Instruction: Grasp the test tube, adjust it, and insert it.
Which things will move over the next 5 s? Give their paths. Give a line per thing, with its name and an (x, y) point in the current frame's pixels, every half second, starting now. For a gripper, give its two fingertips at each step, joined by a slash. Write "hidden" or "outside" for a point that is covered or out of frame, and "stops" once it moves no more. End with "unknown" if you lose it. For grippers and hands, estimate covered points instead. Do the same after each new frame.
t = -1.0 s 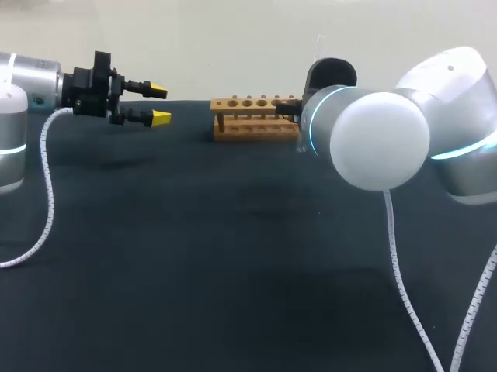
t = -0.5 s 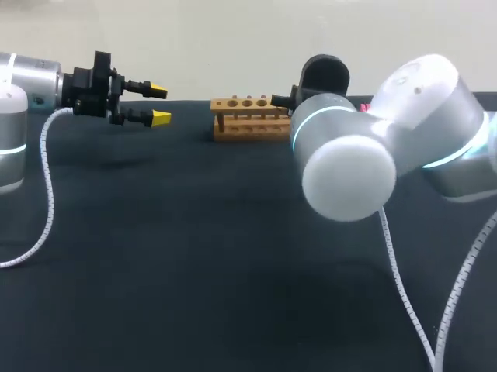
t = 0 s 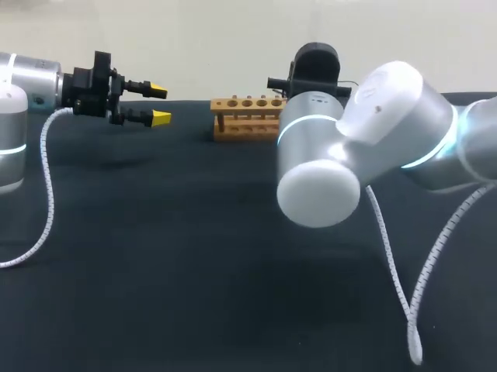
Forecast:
clear glass test tube: (310, 57) (305, 49) (302, 48) (304, 49) (305, 51) (306, 52) (304, 54) (301, 58) (300, 65) (299, 70) (296, 85)
robot's right gripper: (303, 65)/(314, 67) (299, 55)/(310, 57) (296, 56)/(306, 57) (298, 60)/(308, 61) (299, 64)/(309, 65) (300, 66)/(310, 67) (297, 66)/(307, 68) (294, 71)/(303, 72) (291, 80)/(300, 81) (291, 86)/(301, 87) (290, 88)/(300, 90)

